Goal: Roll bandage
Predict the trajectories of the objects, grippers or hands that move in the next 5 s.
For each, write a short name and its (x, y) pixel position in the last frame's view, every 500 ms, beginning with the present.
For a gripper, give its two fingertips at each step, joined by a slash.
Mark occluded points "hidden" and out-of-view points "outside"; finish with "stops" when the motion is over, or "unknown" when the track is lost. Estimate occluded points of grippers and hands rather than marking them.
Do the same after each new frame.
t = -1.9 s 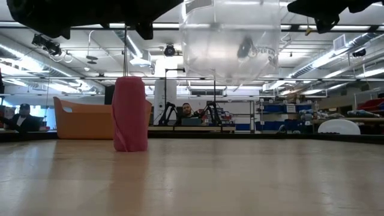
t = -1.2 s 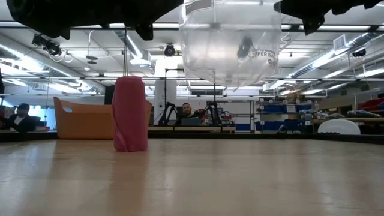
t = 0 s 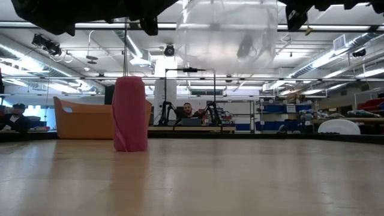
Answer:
clear plastic zipper bag: (227, 28) (215, 27) (204, 12) (208, 16) (231, 35) (234, 48) (238, 48) (242, 48) (215, 64) (225, 69) (241, 76)
robot's left gripper: outside outside outside outside (208, 5)/(208, 5) (206, 19)/(206, 19) (204, 35)/(204, 35) (206, 26)/(206, 26) (207, 35)/(207, 35) (207, 36)/(207, 36) (206, 44)/(206, 43)
robot's right gripper: outside (233, 0)/(233, 0) (222, 6)/(222, 6) (235, 5)/(235, 5) outside (248, 14)/(248, 14) (246, 21)/(246, 21) (243, 10)/(243, 10) (230, 30)/(230, 31) (254, 29)/(251, 36) outside/(279, 7)

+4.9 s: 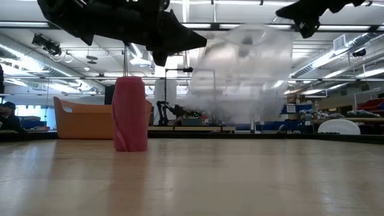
clear plastic zipper bag: (241, 75) (239, 81) (236, 86) (235, 86) (230, 81) (232, 75) (211, 68) (213, 68) (204, 62) (209, 67) (216, 74)
robot's left gripper: (206, 42)/(206, 42) (206, 44)/(206, 44) (206, 44)/(206, 44) (206, 43)/(206, 43) (206, 39)/(206, 39) (202, 31)/(202, 31) (201, 20)/(201, 20) (201, 20)/(201, 20) (211, 23)/(211, 23) (206, 36)/(206, 36) (203, 42)/(203, 42)
robot's right gripper: outside/(277, 13) (255, 12)/(254, 15) (235, 39)/(235, 39) (228, 54)/(228, 55) (230, 43)/(228, 49) (220, 41)/(220, 41) (219, 35)/(219, 42) (219, 40)/(218, 40) (221, 55)/(218, 60) (229, 39)/(224, 47) (224, 39)/(220, 46)

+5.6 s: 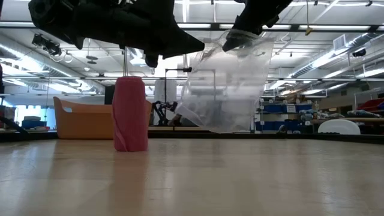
clear plastic zipper bag: (226, 82) (209, 82) (192, 82) (180, 88) (180, 87) (181, 87) (182, 88) (183, 83) (172, 80) (161, 77) (155, 72)
pink bandage roll: (130, 114) (130, 114) (130, 114) (130, 114) (130, 114) (130, 106) (142, 60) (189, 3) (190, 21) (191, 38) (192, 50)
robot's left gripper: (203, 46)/(203, 46) (203, 49)/(203, 49) (169, 48)/(169, 48) (152, 56)/(152, 56) (152, 56)/(152, 56) (152, 56)/(152, 56) (153, 59)/(153, 59) (155, 53)/(155, 53) (157, 49)/(157, 49) (157, 46)/(157, 46) (166, 27)/(166, 27)
robot's right gripper: (228, 41)/(224, 50) outside/(238, 14) (182, 4)/(180, 26) (129, 69)/(145, 84) (123, 79)/(141, 92) (123, 104)/(139, 109) (142, 34)/(144, 38) outside (184, 24)/(185, 24) (190, 43)/(190, 43) (191, 42)/(191, 43)

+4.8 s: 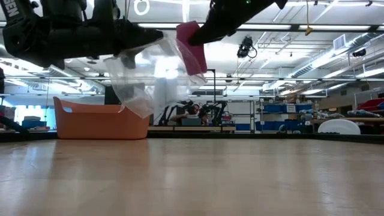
clear plastic zipper bag: (154, 76) (156, 66) (161, 56) (164, 51) (165, 46) (170, 48) (181, 60) (189, 72) (195, 84) (201, 95) (202, 95)
pink bandage roll: (191, 48) (194, 52) (198, 48) (203, 48) (204, 42) (211, 38) (215, 40) (223, 46) (232, 56) (240, 64) (241, 64)
robot's left gripper: (162, 34)/(162, 34) (167, 19)/(167, 19) (171, 19)/(171, 19) (182, 5)/(182, 5) (183, 7)/(183, 7) (183, 13)/(183, 13) (185, 15)/(185, 15) (194, 28)/(194, 28) (192, 34)/(192, 34) (193, 29)/(193, 26) (195, 33)/(194, 17)
robot's right gripper: (190, 43)/(190, 44) (193, 48)/(194, 50) (196, 41)/(195, 44) (201, 47)/(200, 50) (202, 34)/(201, 38) (211, 29)/(209, 35) (211, 32)/(209, 37) (220, 49)/(219, 54) (229, 48)/(227, 52) (236, 60)/(234, 63) (236, 59)/(234, 62)

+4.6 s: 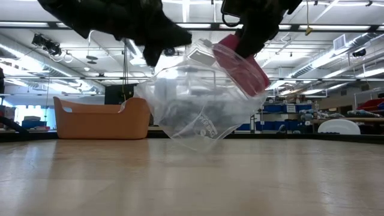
clear plastic zipper bag: (202, 96) (202, 94) (203, 92) (208, 95) (206, 92) (204, 85) (199, 77) (194, 66) (194, 50) (198, 36) (183, 17)
pink bandage roll: (241, 65) (241, 63) (242, 59) (244, 60) (244, 60) (244, 59) (243, 59) (242, 55) (242, 39) (234, 10) (221, 0)
robot's left gripper: (192, 40)/(192, 35) (195, 40)/(195, 24) (207, 45)/(207, 37) (206, 49)/(206, 49) (209, 42)/(209, 42) (213, 33)/(213, 33) (217, 25)/(217, 25) (218, 19)/(218, 19) (220, 8)/(220, 8) outside outside
robot's right gripper: (236, 60)/(234, 63) (235, 57)/(233, 60) (237, 54)/(235, 57) (240, 55)/(238, 58) (242, 55)/(240, 58) (241, 59)/(240, 61) (243, 62)/(241, 65) (238, 57)/(236, 60) (245, 33)/(238, 45) outside/(246, 11) outside

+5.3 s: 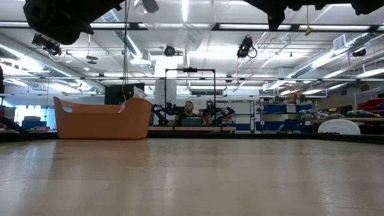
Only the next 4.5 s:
clear plastic zipper bag: (180, 7) (189, 7) (197, 7) (204, 15) (211, 18) (185, 24) (172, 25) (172, 26) (175, 29) (179, 31)
pink bandage roll: hidden hidden hidden hidden hidden (221, 0) (215, 2) (213, 7) (216, 12) (218, 16)

